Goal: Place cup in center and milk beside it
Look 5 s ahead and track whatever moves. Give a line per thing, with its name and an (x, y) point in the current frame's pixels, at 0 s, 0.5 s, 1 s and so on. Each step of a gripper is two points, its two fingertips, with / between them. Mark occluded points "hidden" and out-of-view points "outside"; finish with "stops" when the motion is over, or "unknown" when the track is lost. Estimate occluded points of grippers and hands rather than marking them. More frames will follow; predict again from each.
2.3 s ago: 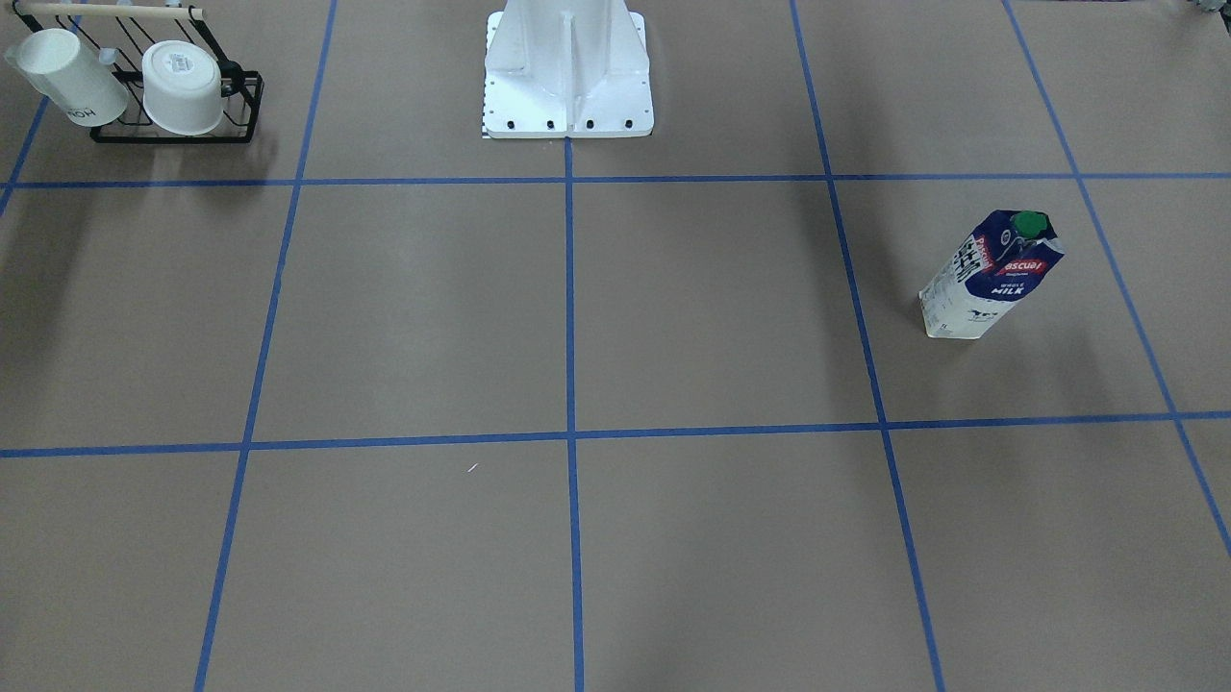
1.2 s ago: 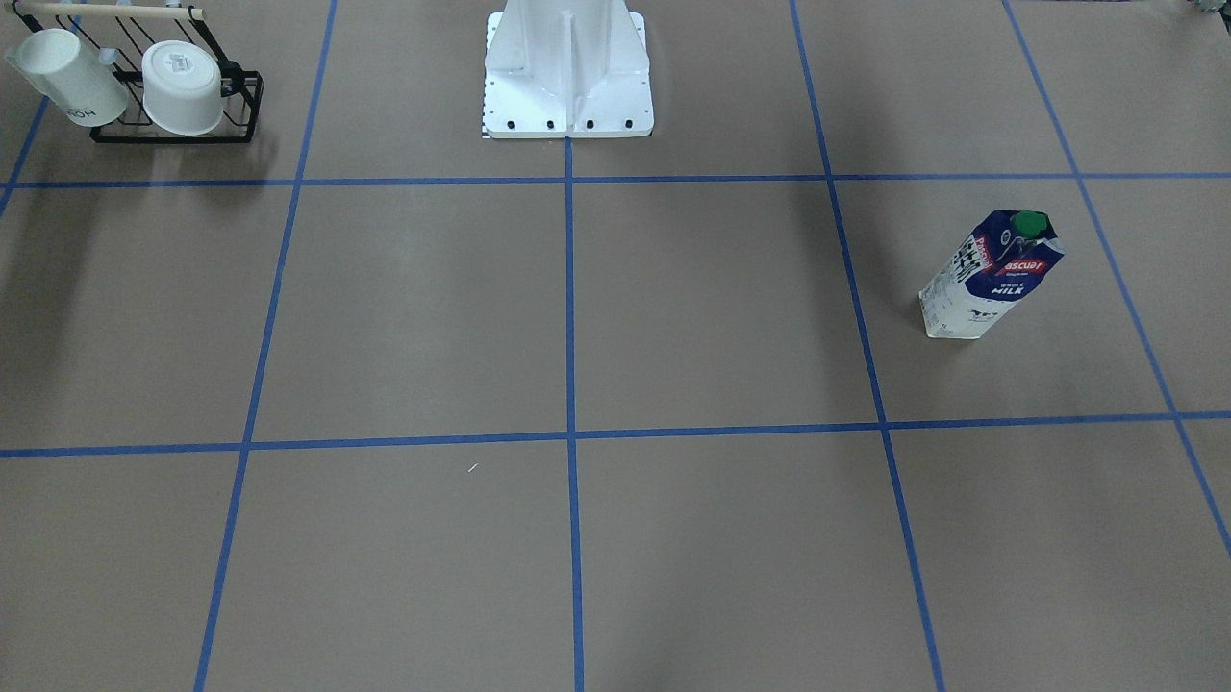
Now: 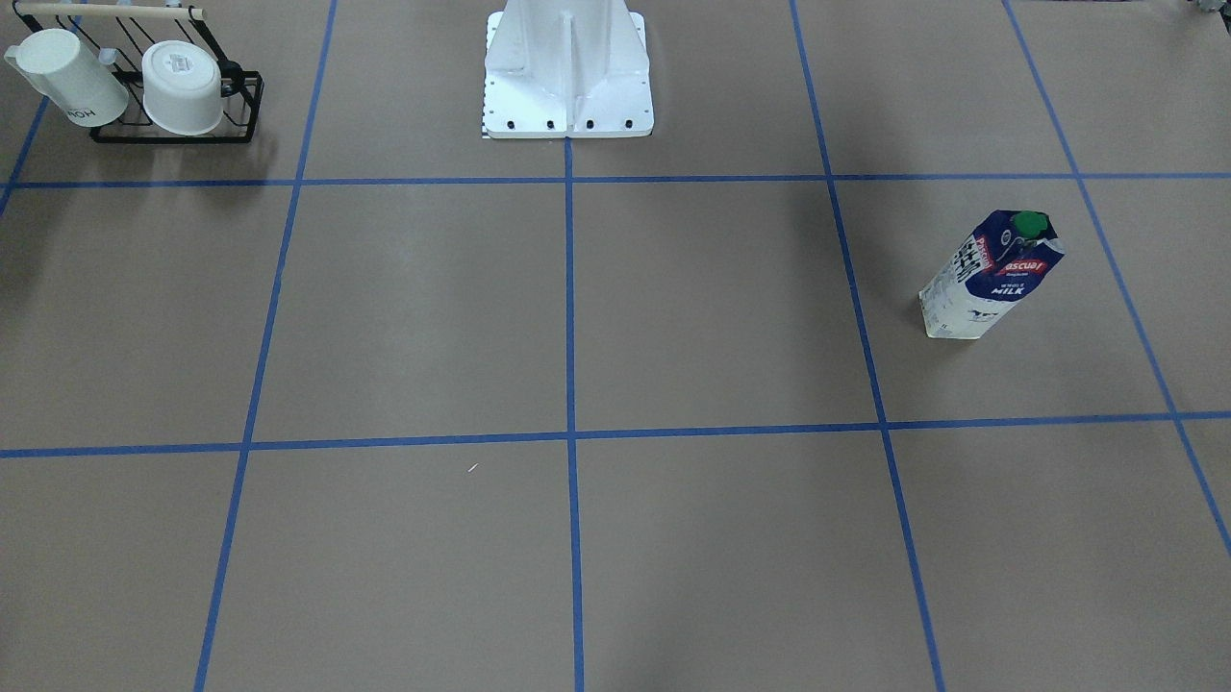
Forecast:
white mug: hidden hidden hidden hidden hidden (169, 371) (373, 349) (517, 320) (571, 281) stops
robot's right gripper: outside outside outside outside outside (176, 384)/(172, 386) (418, 348)/(415, 348) (522, 286)/(519, 286) (551, 265)/(546, 265) (578, 267)/(540, 266) (519, 322)/(437, 326)

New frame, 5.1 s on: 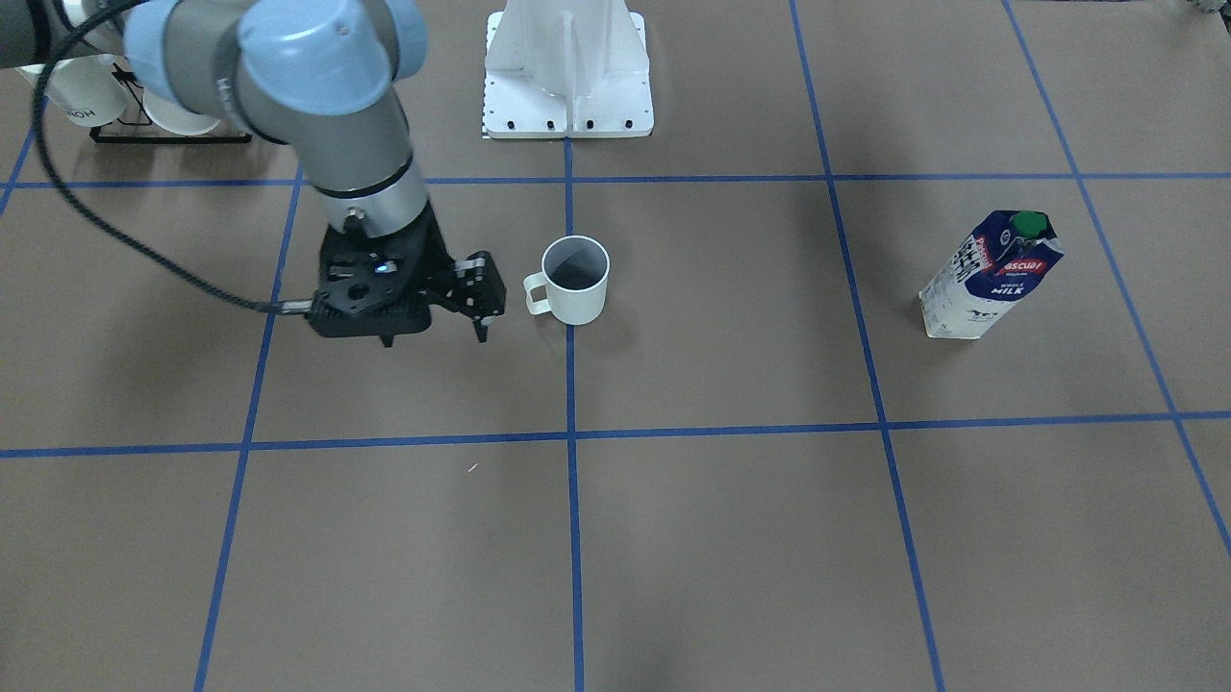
blue and white milk carton: (989, 275) (989, 275) (989, 275) (989, 275) (989, 275) (989, 275) (944, 274) (888, 272) (796, 267) (659, 256) (646, 252)
robot's left gripper: outside outside/(1217, 184) (1169, 213)/(1092, 192) (1109, 225)/(1034, 213) (1051, 237)/(980, 229) (1025, 259)/(973, 255) (1013, 262)/(976, 258) (971, 253)/(935, 248) (781, 244)/(746, 244) (675, 239)/(640, 240) (664, 234)/(630, 235)
robot's right gripper: (486, 338)/(401, 344) (188, 407)/(87, 430) outside outside stops

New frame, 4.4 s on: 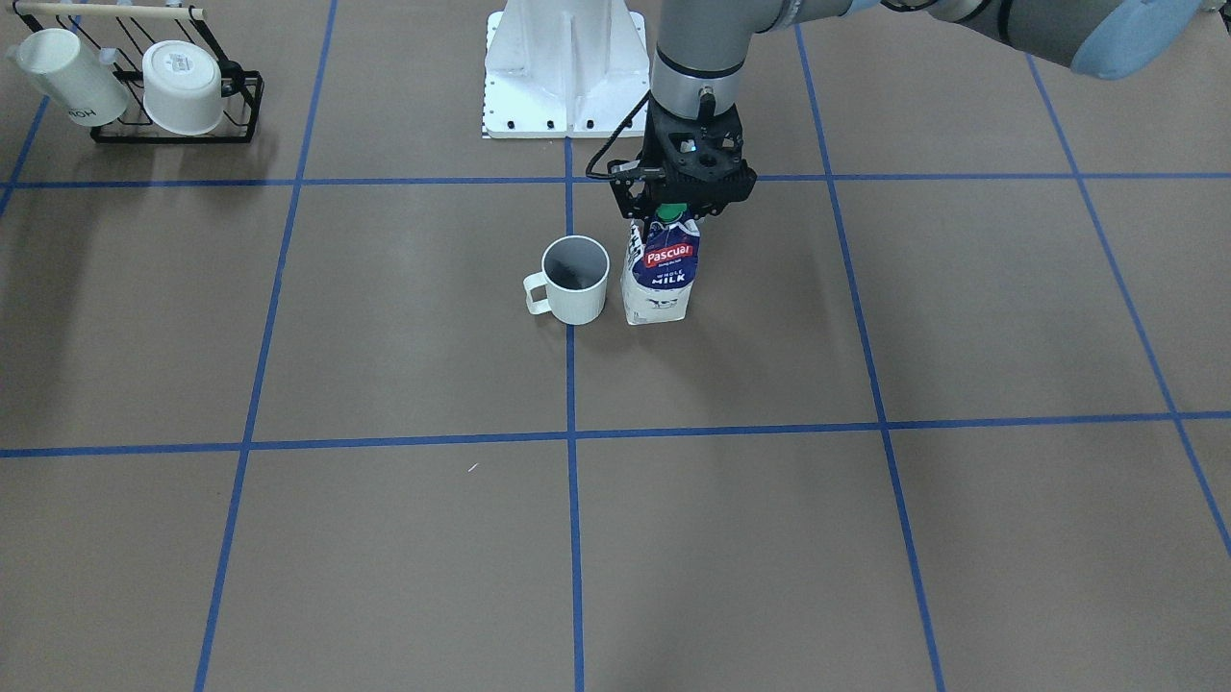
robot's left gripper: (683, 241)/(648, 242) (666, 235)/(632, 236) (683, 232)/(619, 230) (784, 221)/(699, 212) (1046, 246)/(951, 223) outside outside outside stops

